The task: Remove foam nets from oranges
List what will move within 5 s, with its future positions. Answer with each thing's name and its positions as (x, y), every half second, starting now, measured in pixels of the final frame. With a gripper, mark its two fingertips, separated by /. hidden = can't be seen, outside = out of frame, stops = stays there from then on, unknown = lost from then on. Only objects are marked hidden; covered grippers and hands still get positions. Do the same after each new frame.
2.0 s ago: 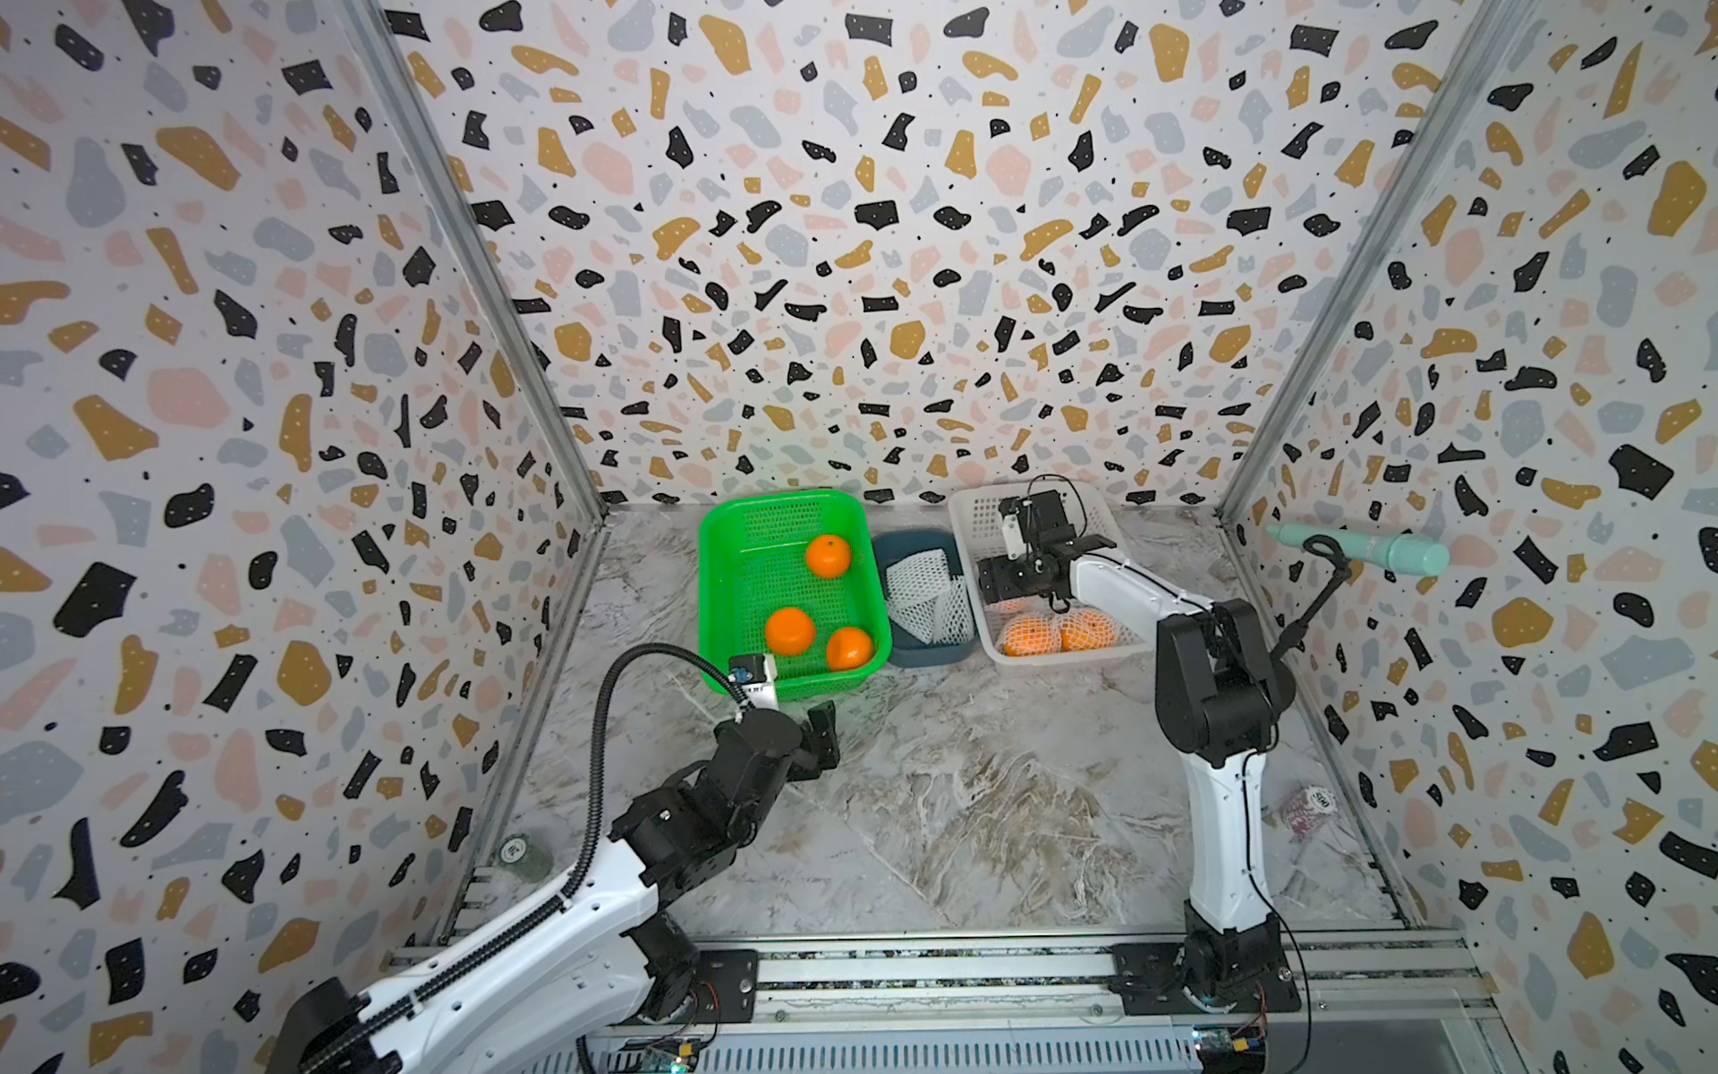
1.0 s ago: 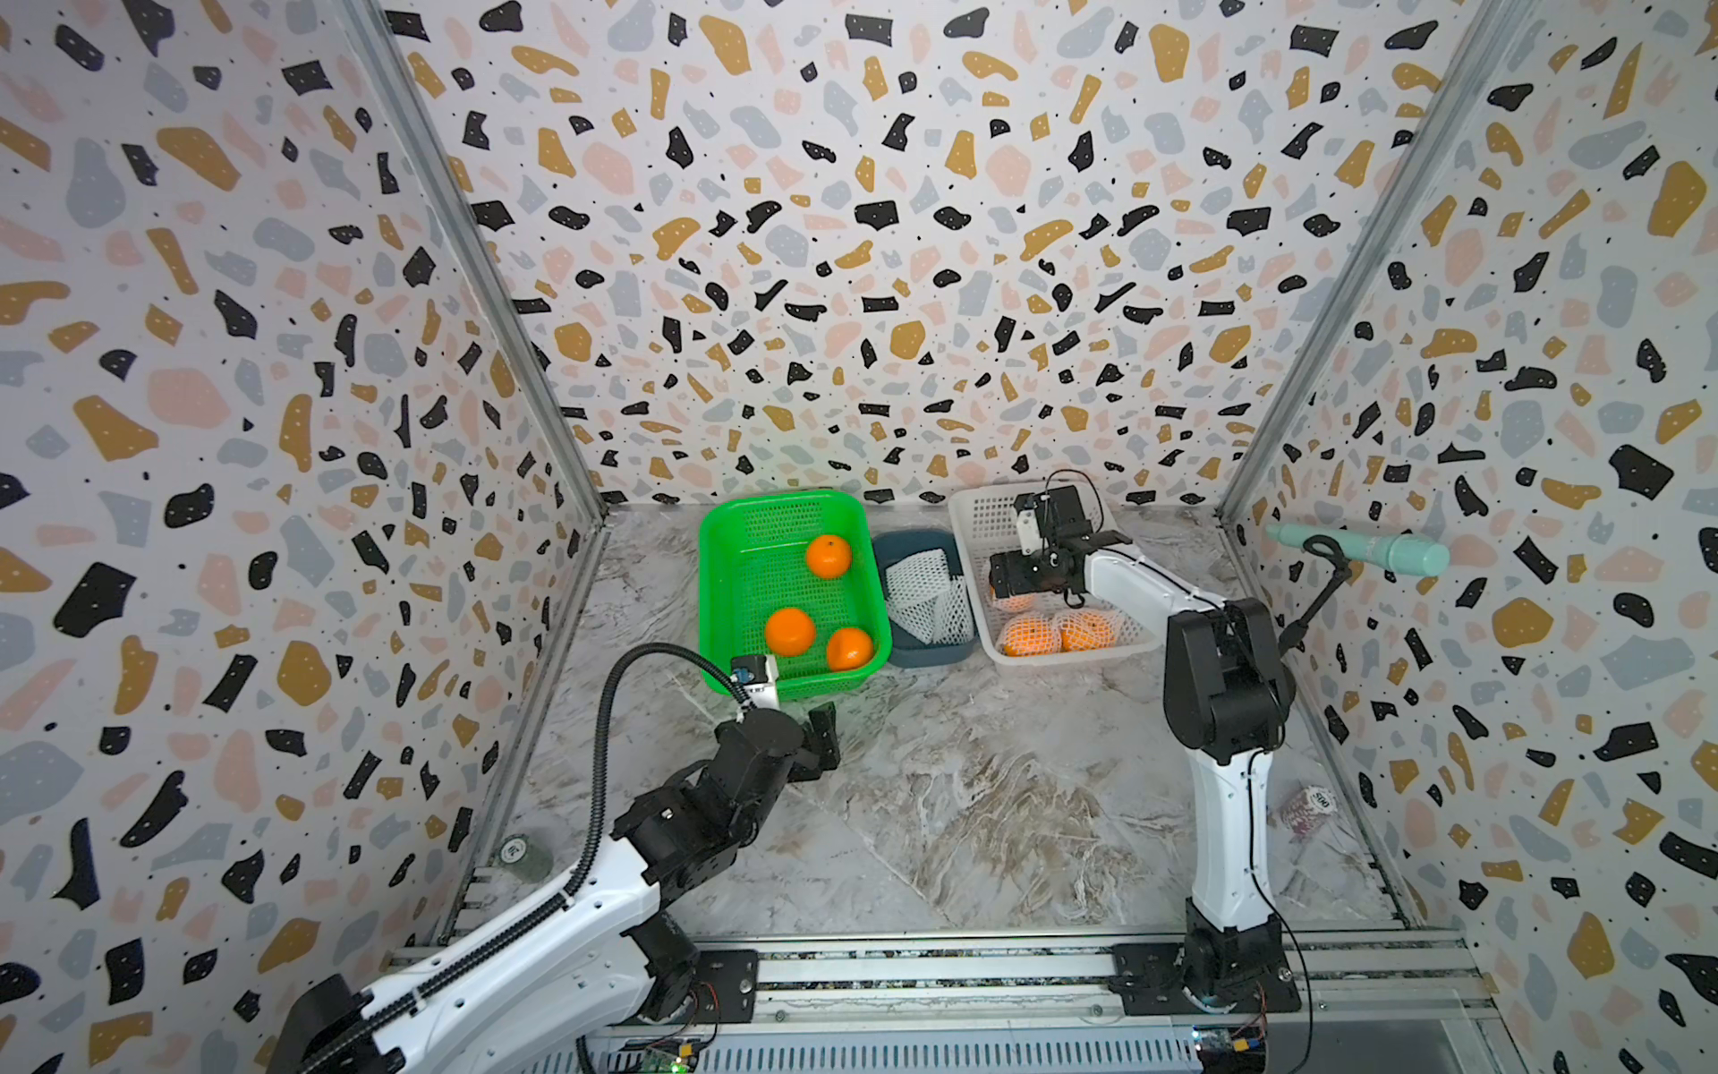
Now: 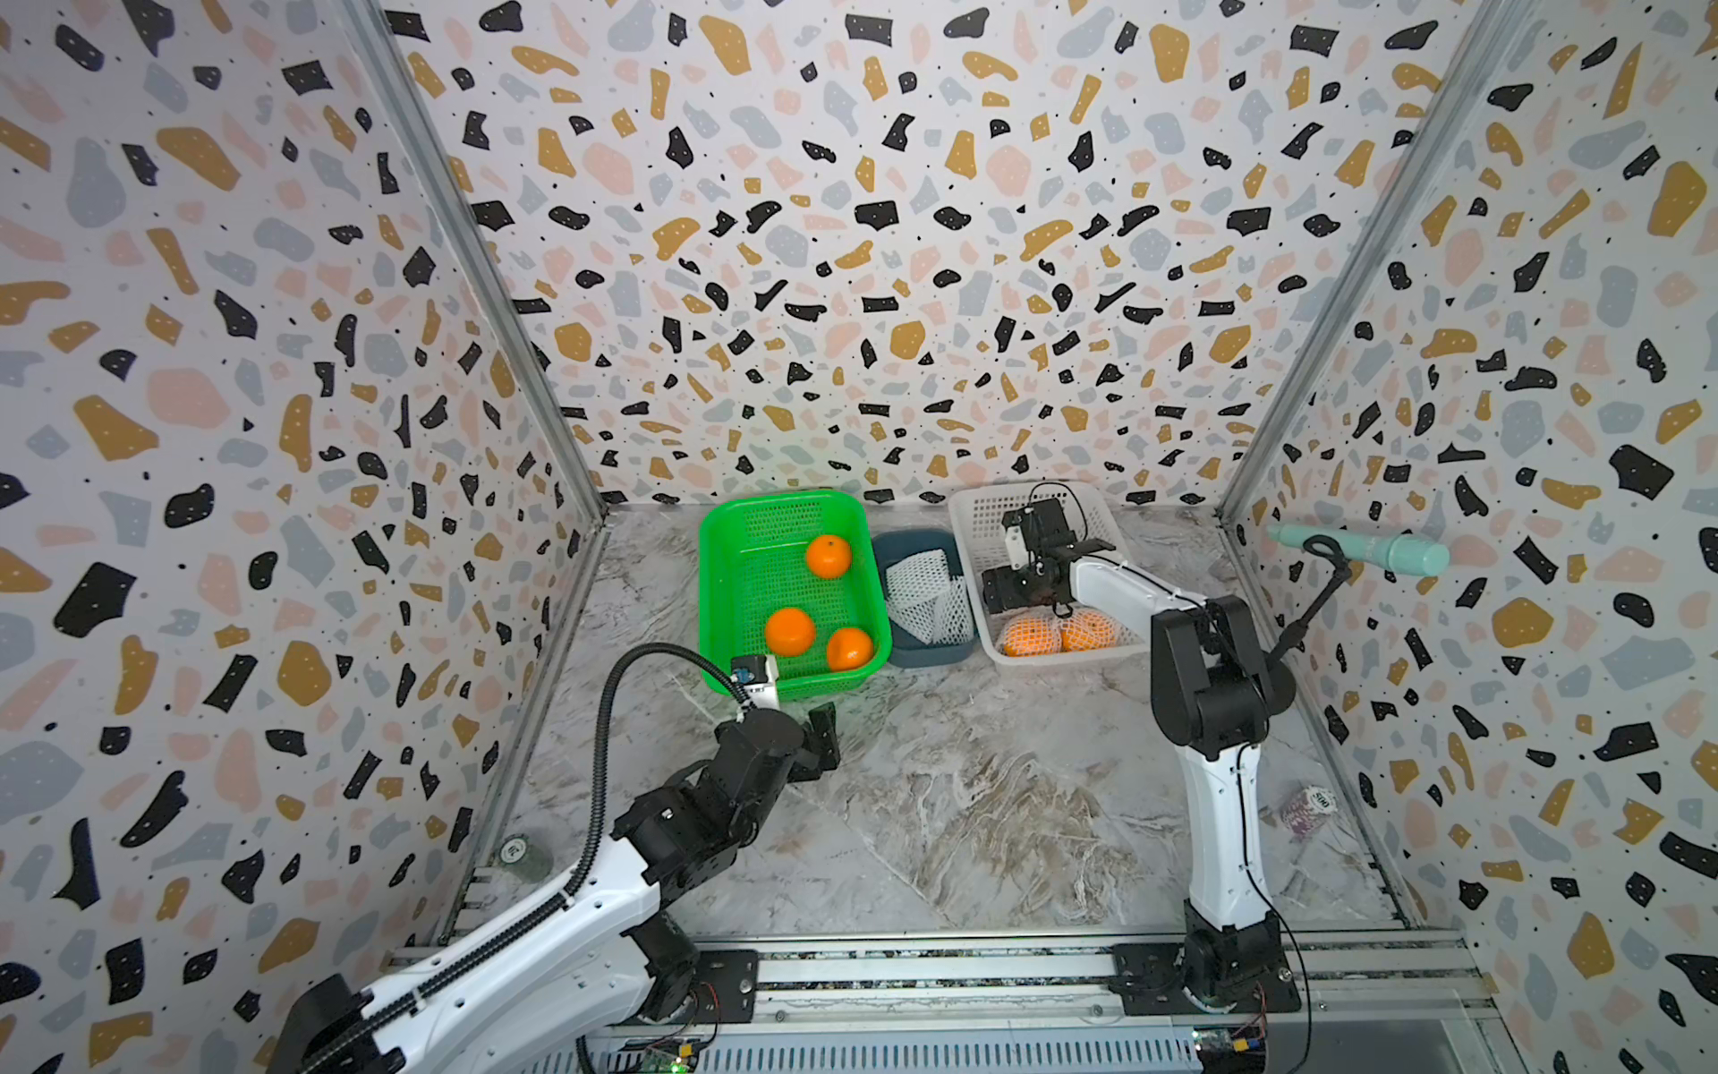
orange: hidden hidden hidden (1034, 526) (994, 584) (962, 678) (946, 715) (940, 728) hidden hidden hidden
white foam net: hidden hidden hidden (1034, 526) (992, 581) (961, 675) (946, 712) (940, 725) hidden hidden hidden
right gripper: (988, 601)/(1017, 572) (993, 591)/(1020, 561) (999, 567)/(1028, 542) (1015, 537)/(1047, 516) (977, 603)/(1009, 575) (948, 697)/(978, 670) (931, 729)/(961, 705) (920, 744)/(950, 721) stops

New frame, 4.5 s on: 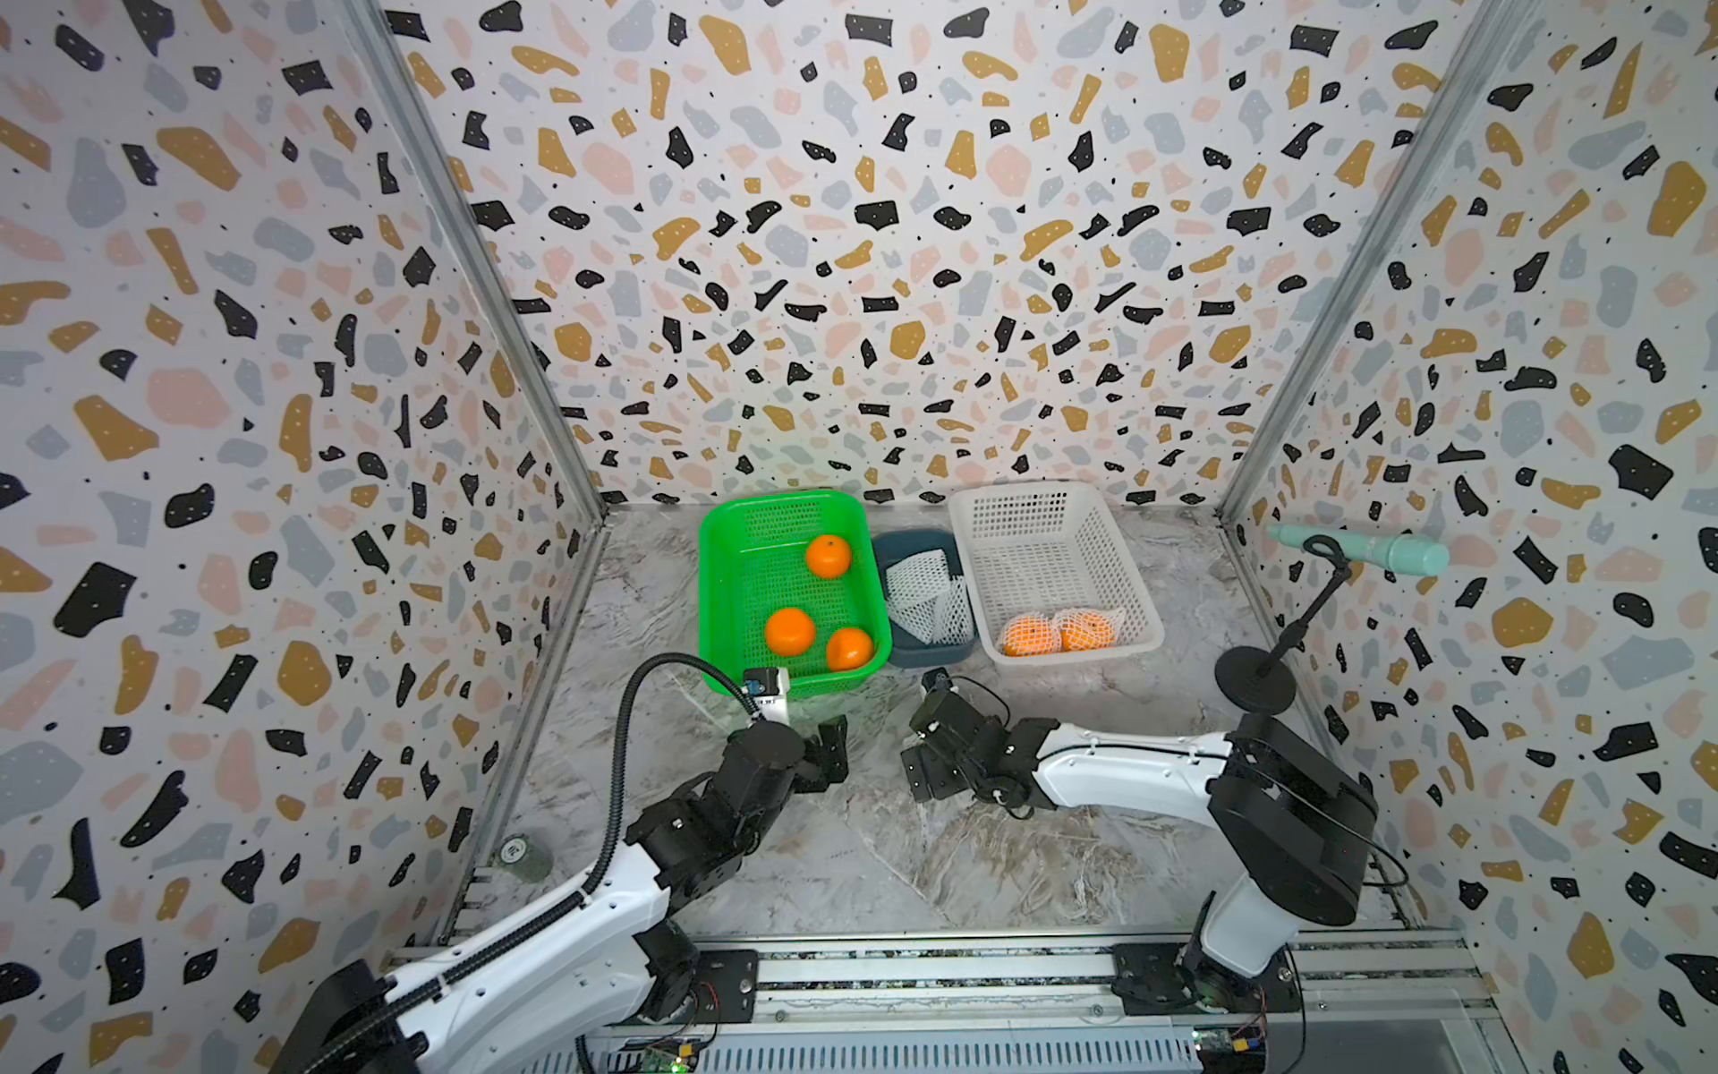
left gripper: (808, 714)/(843, 720) (816, 719)/(847, 722) (824, 723)/(852, 724) (835, 725)/(859, 725) (842, 729)/(864, 732) (848, 733)/(870, 738) (856, 735)/(877, 742) (870, 744)/(886, 757) (889, 756)/(902, 771) (902, 759)/(912, 778) (913, 753)/(922, 775)
right gripper: (905, 754)/(937, 733) (912, 751)/(942, 730) (920, 748)/(948, 726) (934, 749)/(956, 725) (934, 748)/(957, 724) (934, 746)/(958, 722) (952, 746)/(966, 723) (972, 744)/(977, 728) stops

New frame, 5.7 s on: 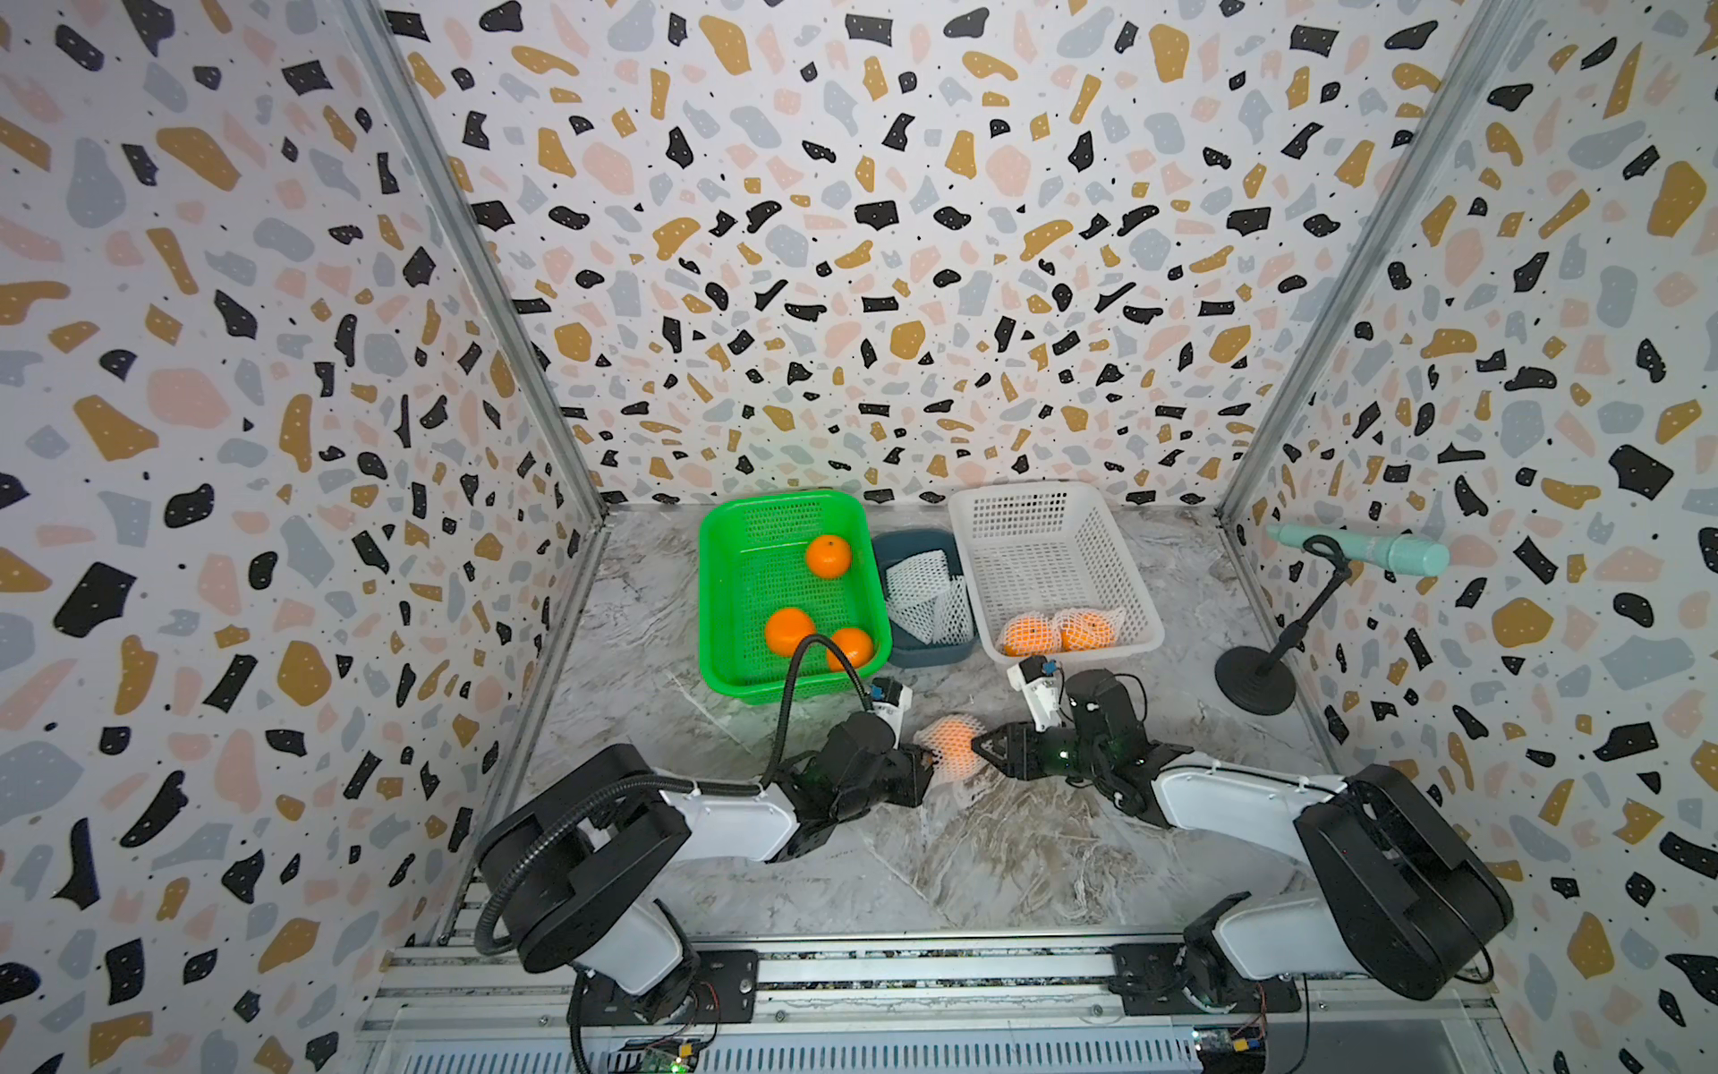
left gripper: (926, 744)/(937, 768) (935, 740)/(945, 768) (943, 738)/(954, 768) (952, 738)/(963, 768) (960, 736)/(970, 766) stops

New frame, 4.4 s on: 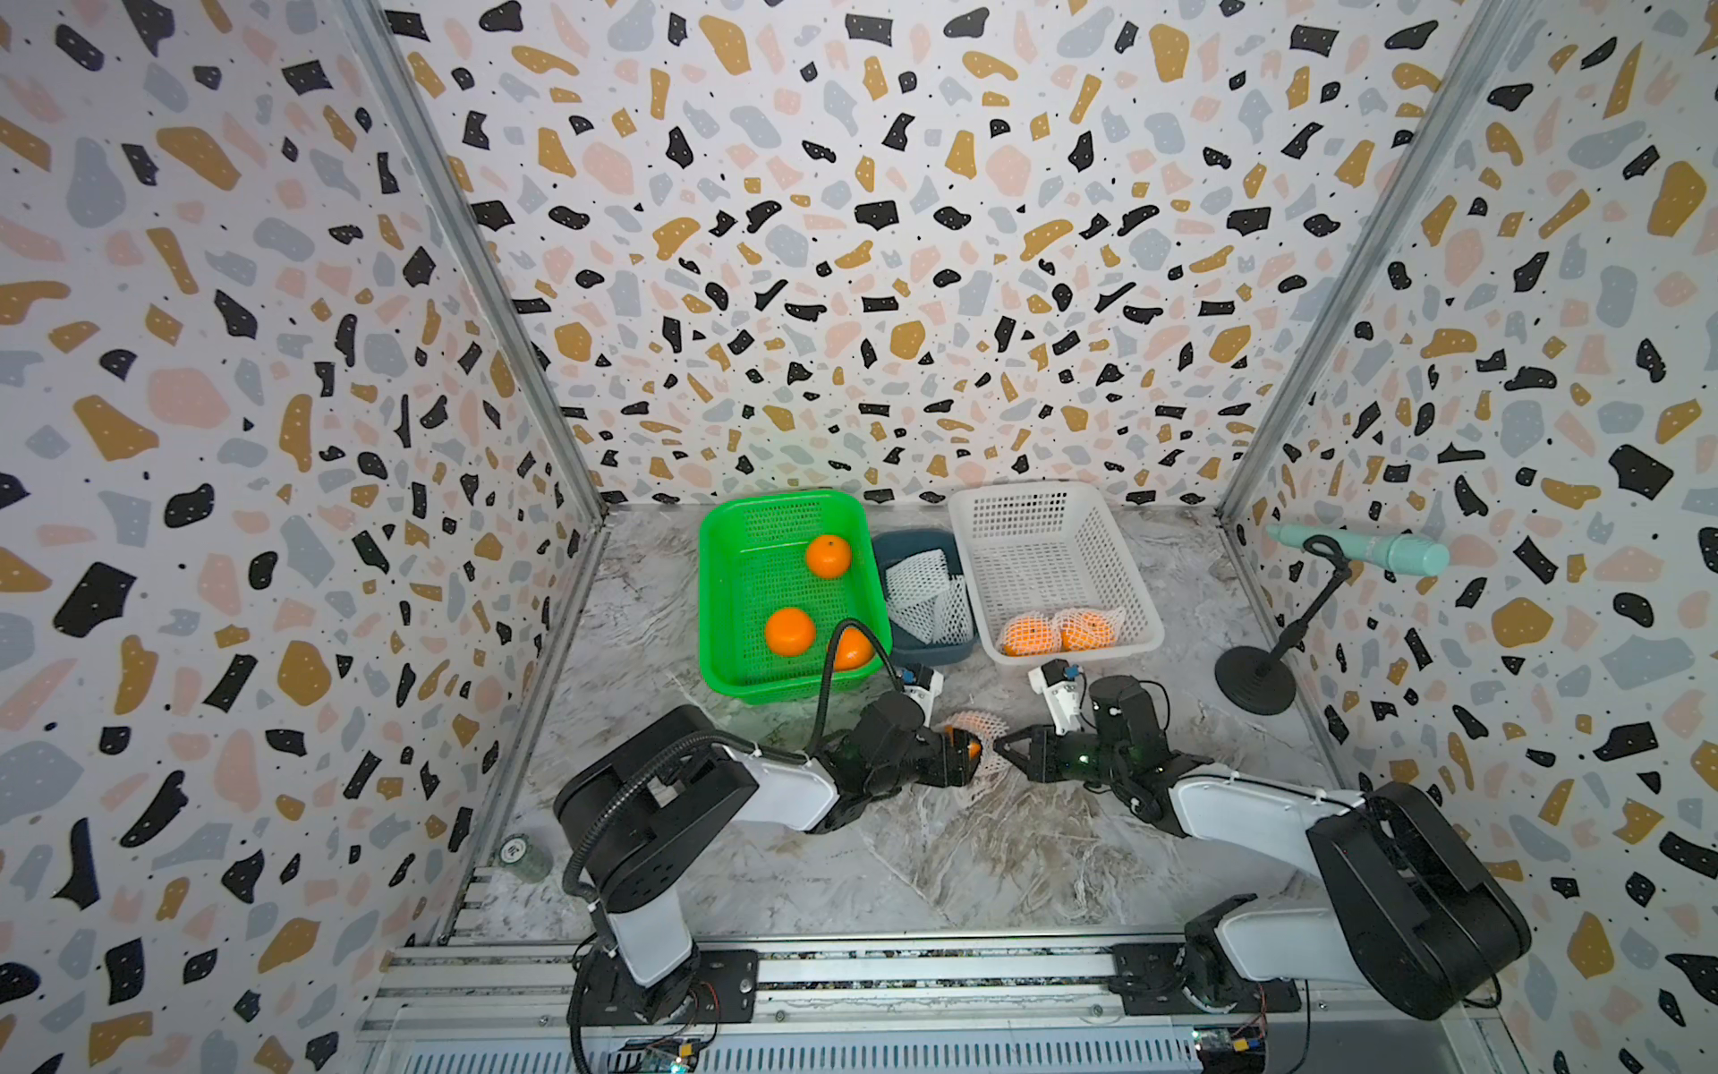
orange: (961, 744) (958, 743) (954, 742) (945, 736) (905, 752) (889, 752) (881, 753) stops
white foam net: (974, 741) (979, 739) (983, 737) (996, 736) (1007, 728) (964, 642) (937, 606) (914, 577) stops
left gripper: (966, 728)/(980, 757) (962, 727)/(978, 756) (957, 725)/(975, 755) (948, 720)/(964, 752) (899, 733)/(923, 763) (880, 733)/(910, 765) (872, 734)/(903, 765) stops
right gripper: (993, 746)/(996, 738) (999, 744)/(1002, 736) (1004, 742)/(1007, 734) (1012, 741)/(1015, 733) (1020, 728)/(1023, 720) (977, 644)/(980, 636) (944, 612)/(948, 604) (914, 591)/(920, 583) (899, 612)/(905, 603) (901, 608)/(909, 598) (906, 602)/(914, 592)

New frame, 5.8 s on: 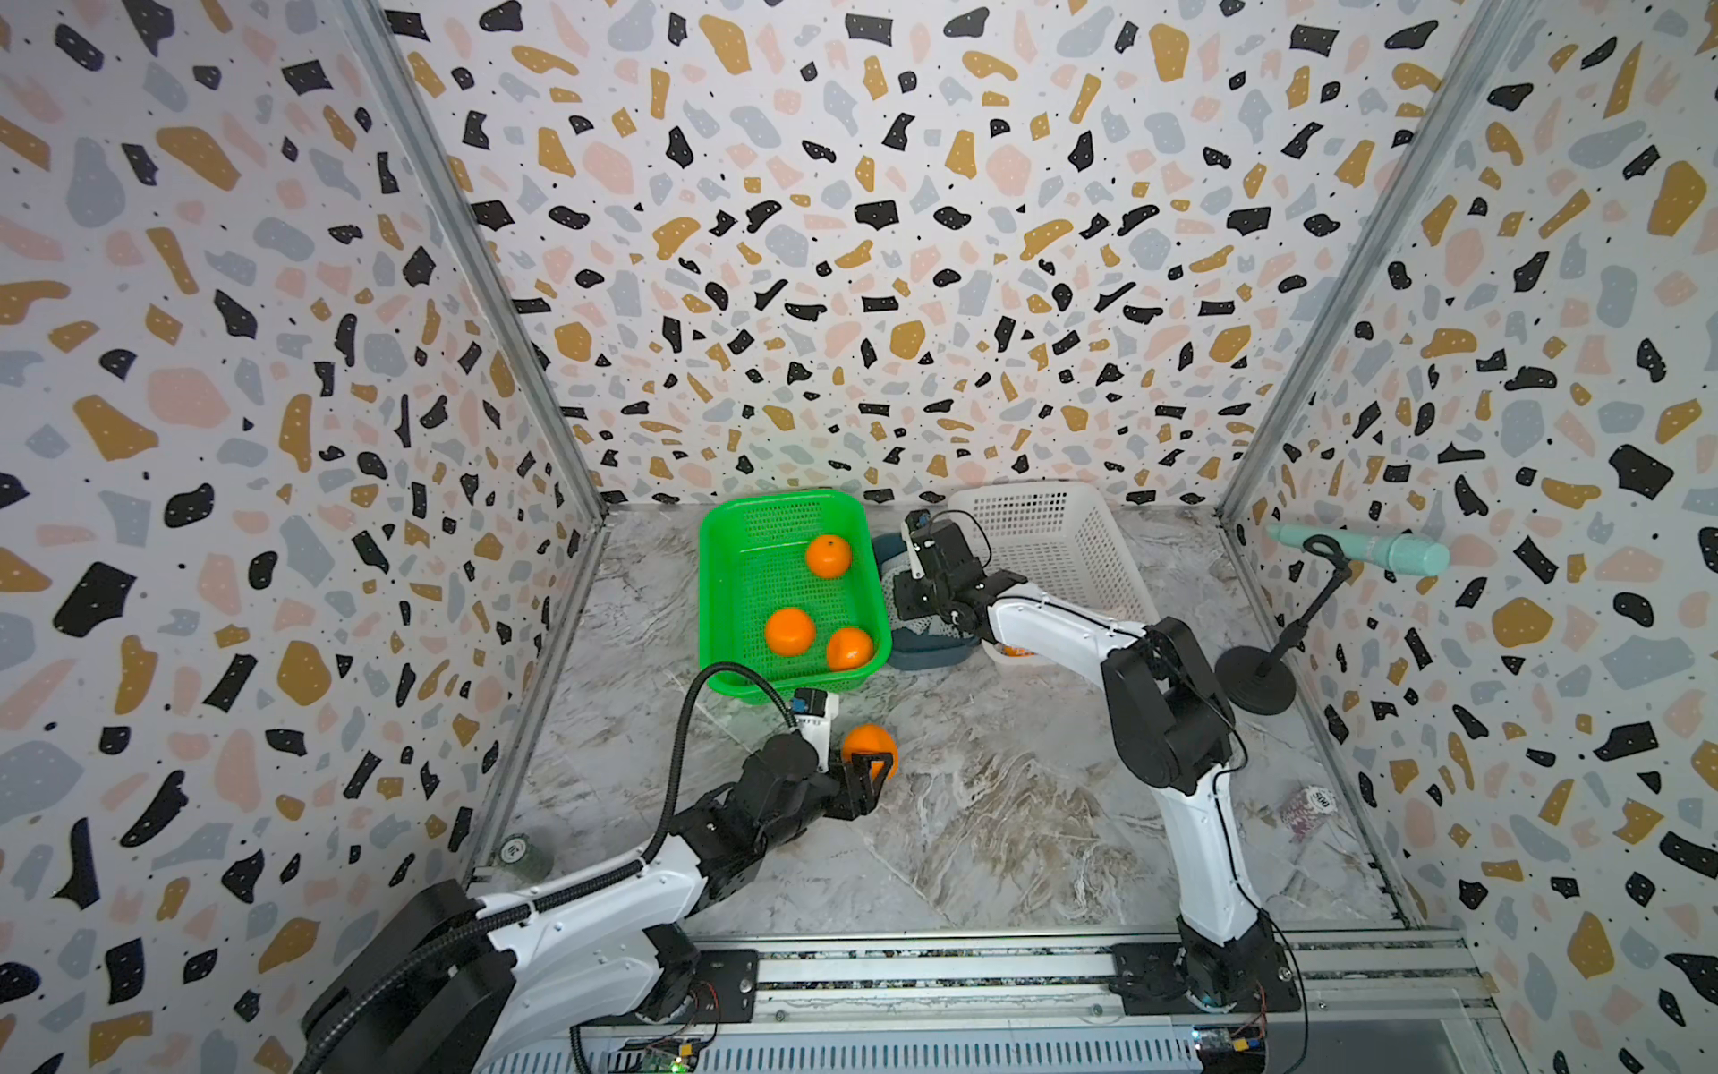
orange: (867, 752) (867, 754) (867, 754) (867, 752) (866, 751) (864, 750) (863, 751) (862, 752) (844, 699) (825, 646) (809, 605)
left gripper: (856, 733)/(891, 763) (856, 736)/(889, 765) (856, 736)/(889, 765) (856, 733)/(889, 763) (855, 733)/(887, 761) (853, 733)/(885, 760) (851, 733)/(884, 760) (848, 733)/(883, 760) (830, 682)/(866, 706) (812, 631)/(849, 652) (795, 589)/(832, 607)
right gripper: (894, 588)/(905, 577) (902, 591)/(913, 577) (913, 596)/(926, 580) (912, 593)/(930, 577) (898, 587)/(916, 570) (896, 601)/(915, 583) (908, 608)/(929, 591) (921, 615)/(942, 599) (949, 643)/(973, 628) (978, 670)/(1004, 656) (1004, 692)/(1031, 678)

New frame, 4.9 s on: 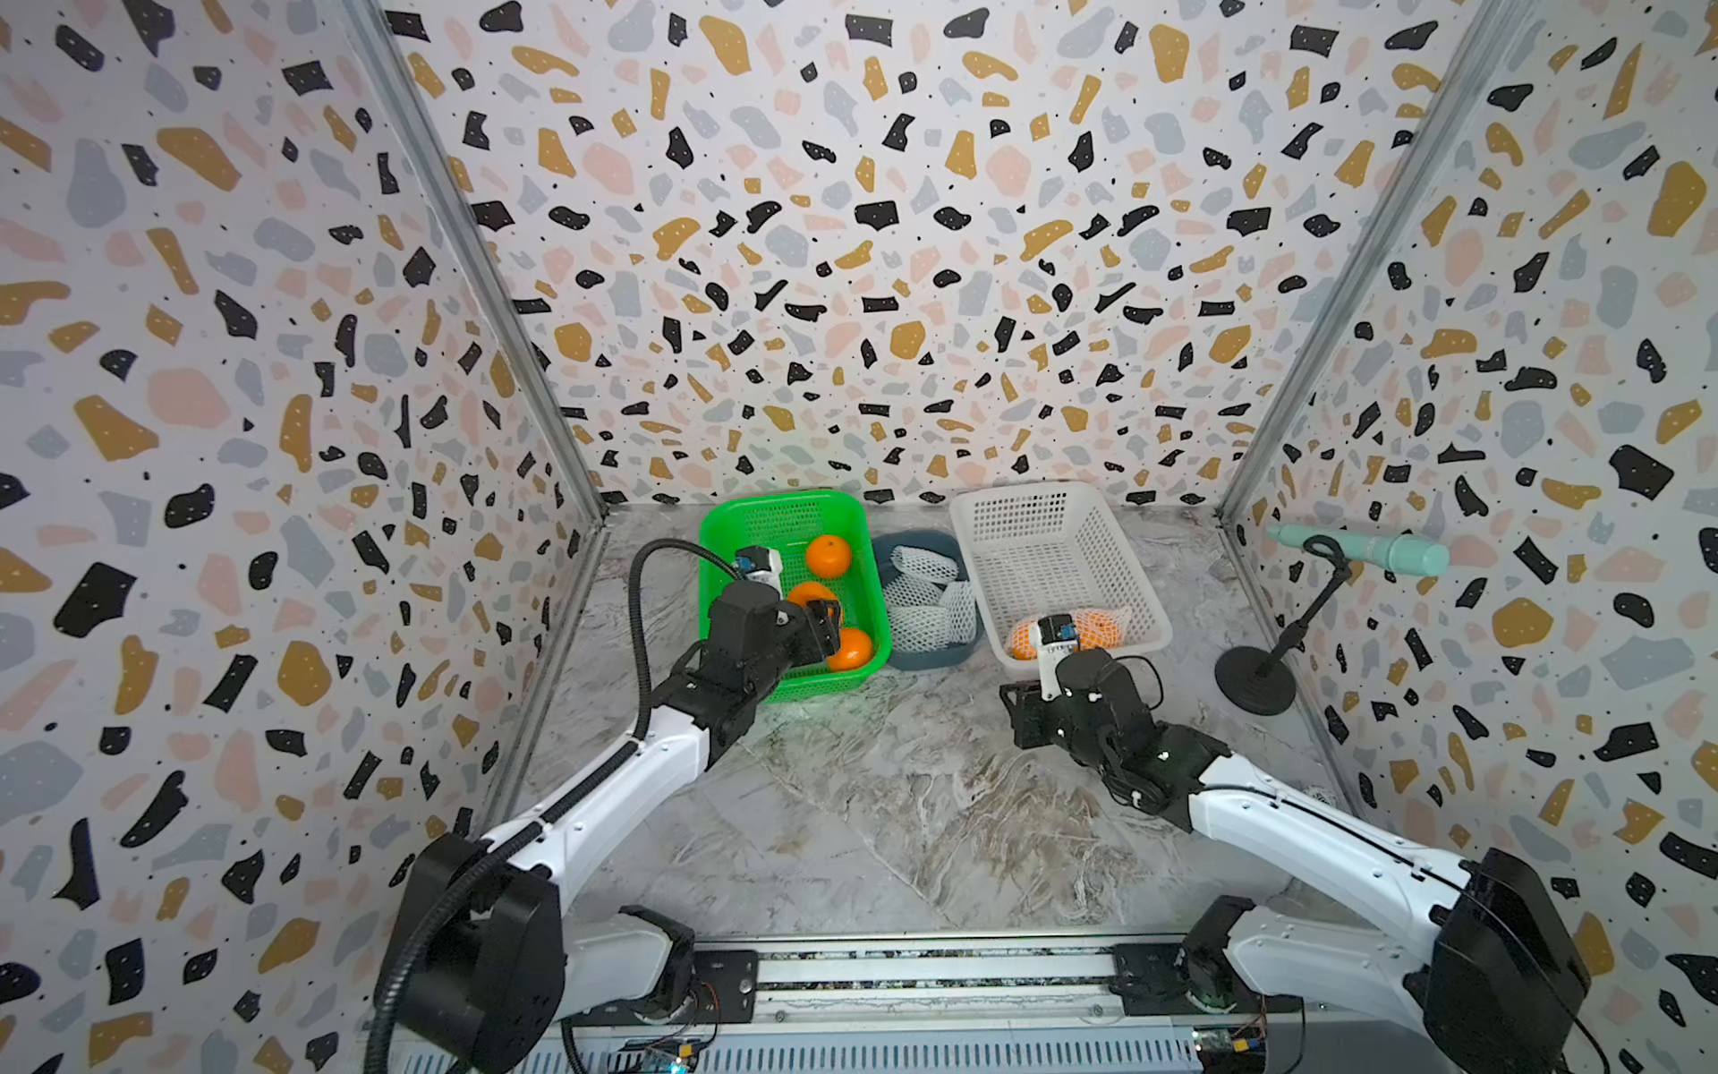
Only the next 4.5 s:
left gripper: (797, 591)/(835, 609) (787, 583)/(823, 599) (777, 575)/(810, 589) (760, 596)/(795, 607) (795, 661)/(821, 669) (835, 707)/(855, 718) stops
right gripper: (1001, 693)/(1028, 679) (1017, 687)/(1044, 675) (1033, 682)/(1059, 670) (1052, 644)/(1079, 634) (1062, 629)/(1088, 618) (1065, 617)/(1090, 604) (1079, 596)/(1096, 574) (1078, 604)/(1092, 577) (1072, 613)/(1085, 585) (1066, 620)/(1079, 591)

